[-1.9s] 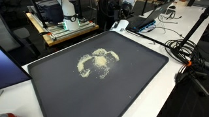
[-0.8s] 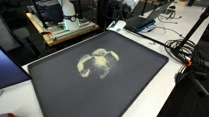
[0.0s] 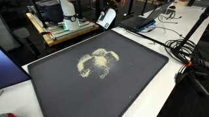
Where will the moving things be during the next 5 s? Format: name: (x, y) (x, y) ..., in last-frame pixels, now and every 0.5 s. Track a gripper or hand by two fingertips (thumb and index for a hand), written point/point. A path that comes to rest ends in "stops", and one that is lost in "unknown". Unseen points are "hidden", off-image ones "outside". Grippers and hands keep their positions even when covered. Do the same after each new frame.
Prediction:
white plastic scraper: (106, 18) (95, 22) (93, 27) (95, 30) (99, 33) (102, 36) (103, 44) (103, 50) (103, 54) (103, 56) (103, 58)
human hand: (121, 5)/(122, 7) (119, 5)/(120, 7) (118, 5)/(119, 7) (118, 4)/(118, 7) (118, 4)/(118, 6) (118, 4)/(118, 6) (117, 4)/(118, 6) stops
gripper: (102, 20)/(102, 21) (89, 24)/(89, 24) (88, 30)/(89, 30) (92, 33)/(92, 32) (95, 33)/(95, 33) (99, 39)/(99, 39) (100, 47)/(100, 47) (101, 53)/(101, 53) (100, 58)/(100, 57) (100, 60)/(100, 59) (100, 61)/(100, 60)

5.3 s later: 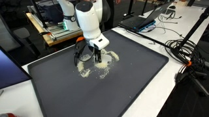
white plastic scraper: (103, 59) (102, 61) (101, 64) (100, 64) (103, 52) (107, 44) (111, 39) (114, 36) (115, 35) (115, 34) (117, 32)
gripper: (100, 62)/(100, 62) (99, 67)/(99, 66) (99, 69)/(99, 69) (97, 67)/(97, 66) (99, 56)/(99, 56) (106, 47)/(106, 47) (107, 43)/(107, 43) (112, 39)/(112, 39) (113, 37)/(113, 37) (112, 36)/(112, 36) (116, 35)/(115, 35)

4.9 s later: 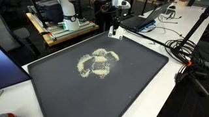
white plastic scraper: (116, 33) (119, 32) (120, 32) (118, 33) (114, 35) (113, 33) (114, 29) (113, 26) (109, 24) (104, 26) (97, 37)
gripper: (114, 35)/(114, 35) (118, 34)/(118, 34) (120, 34)/(119, 34) (118, 36)/(117, 36) (113, 38)/(112, 38) (112, 37)/(111, 36) (112, 33)/(112, 33) (109, 28)/(109, 28) (103, 25)/(103, 25) (100, 29)/(100, 29) (91, 41)/(92, 41)

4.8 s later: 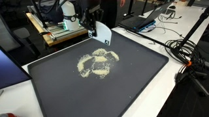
white plastic scraper: (100, 33) (92, 43) (84, 50) (80, 56) (78, 61) (77, 66) (74, 68) (76, 69) (74, 69) (72, 67) (70, 62)
human hand: (121, 5)/(121, 7) (121, 5)/(121, 7) (120, 5)/(120, 7) (119, 5)/(119, 8) (118, 6)/(119, 8) (117, 6)/(118, 8) (117, 5)/(117, 8) stops
gripper: (94, 36)/(95, 36) (88, 45)/(89, 44) (81, 51)/(82, 50) (80, 52)/(81, 51) (79, 58)/(80, 58) (79, 63)/(80, 62) (77, 65)/(78, 65) (81, 66)/(81, 65) (79, 66)/(79, 66) (76, 64)/(76, 64) (74, 63)/(74, 62)

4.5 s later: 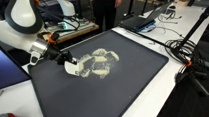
white plastic scraper: (72, 67) (70, 62) (68, 58) (69, 52) (81, 44) (91, 38) (96, 37) (102, 41) (106, 52) (105, 62) (104, 67)
human hand: (115, 5)/(116, 7) (116, 5)/(116, 7) (116, 5)/(116, 7) (116, 5)/(117, 8) (117, 5)/(118, 8) (119, 6)/(119, 8) (119, 6)/(120, 8) (120, 5)/(120, 8) (119, 5)/(119, 7) stops
gripper: (76, 64)/(76, 64) (74, 63)/(74, 62) (68, 59)/(69, 59) (70, 52)/(70, 51) (78, 44)/(79, 43) (89, 40)/(90, 40) (96, 38)/(97, 38) (99, 42)/(99, 42) (104, 54)/(104, 53) (102, 63)/(103, 62) (102, 67)/(102, 67)

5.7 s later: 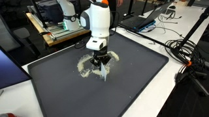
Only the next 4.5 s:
white plastic scraper: (103, 71) (102, 72) (98, 74) (93, 75) (89, 76) (90, 74) (95, 66) (99, 56) (103, 49) (107, 42)
gripper: (100, 70)/(101, 70) (100, 71)/(100, 70) (96, 72)/(96, 72) (91, 74)/(92, 73) (88, 75)/(88, 75) (88, 74)/(88, 74) (93, 66)/(94, 66) (95, 57)/(96, 57) (101, 50)/(101, 50) (103, 44)/(103, 44)

